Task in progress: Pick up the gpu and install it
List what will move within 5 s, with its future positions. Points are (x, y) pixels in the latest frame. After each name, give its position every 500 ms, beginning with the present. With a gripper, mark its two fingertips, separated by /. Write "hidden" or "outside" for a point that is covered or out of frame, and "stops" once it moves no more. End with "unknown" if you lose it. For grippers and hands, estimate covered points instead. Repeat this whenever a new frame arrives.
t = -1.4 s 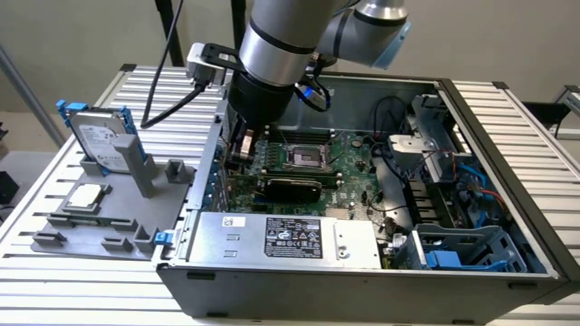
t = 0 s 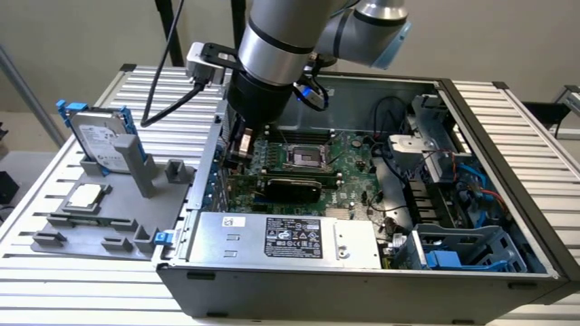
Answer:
gripper: (231, 165)/(231, 166) (230, 164)/(230, 165) (229, 164)/(229, 164) (229, 165)/(229, 166) (229, 166)/(229, 166) (231, 163)/(231, 163) (236, 162)/(236, 162) (246, 164)/(246, 164) (258, 166)/(258, 166) (271, 167)/(271, 167) (280, 168)/(280, 168)

